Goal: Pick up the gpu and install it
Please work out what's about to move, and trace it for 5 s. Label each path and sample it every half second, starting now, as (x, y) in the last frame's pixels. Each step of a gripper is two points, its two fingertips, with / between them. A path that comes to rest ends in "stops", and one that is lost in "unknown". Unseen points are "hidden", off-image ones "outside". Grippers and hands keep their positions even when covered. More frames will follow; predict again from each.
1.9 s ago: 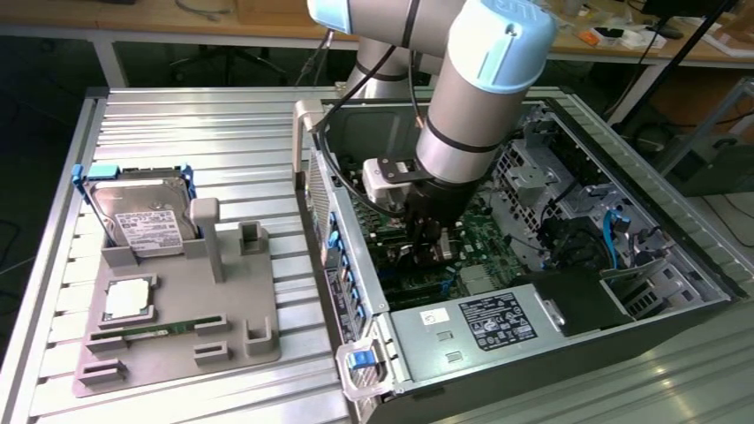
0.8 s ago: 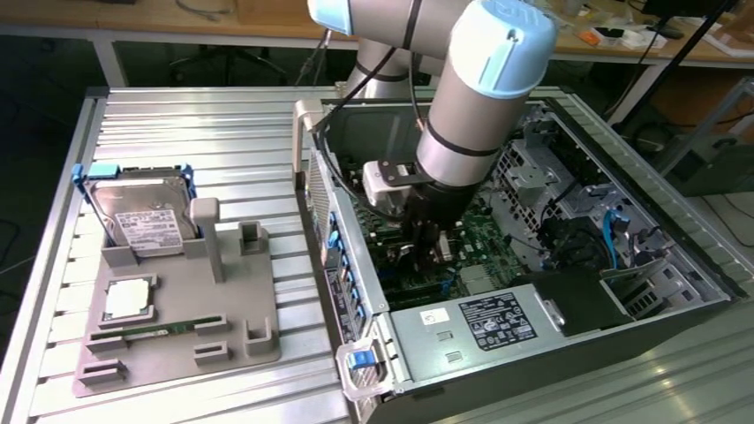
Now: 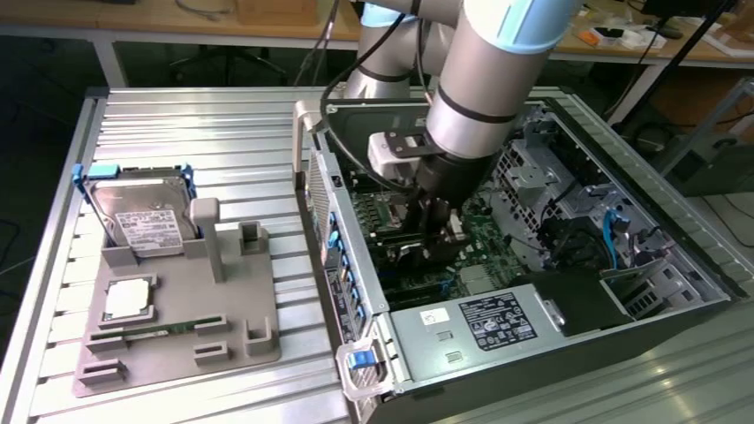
gripper: (408, 230)/(420, 260) (412, 225)/(423, 251) (415, 233)/(419, 243) (417, 238)/(417, 238) (417, 238)/(417, 238) (417, 238)/(417, 238) (417, 238)/(417, 238) (411, 237)/(411, 238) (399, 238)/(400, 238) stops

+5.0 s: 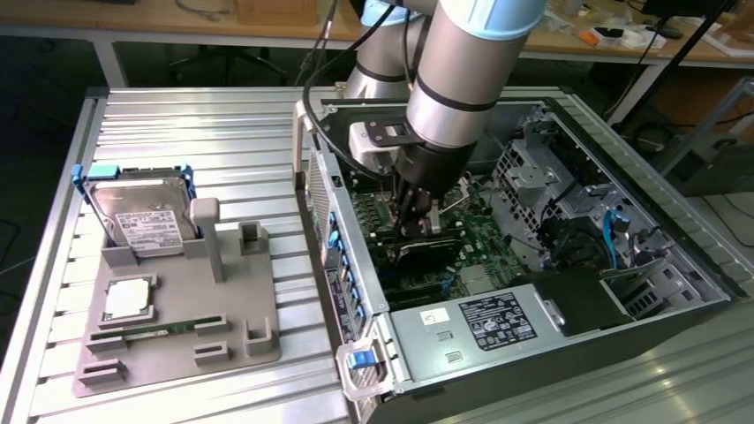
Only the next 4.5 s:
gripper: (399, 236)/(400, 236) (398, 240)/(398, 240) (400, 233)/(400, 233) (400, 223)/(400, 223) (387, 221)/(387, 221) (376, 222)/(376, 222) (375, 227)/(375, 227) (373, 230)/(373, 231) (366, 232)/(366, 232) (363, 232)/(363, 233)

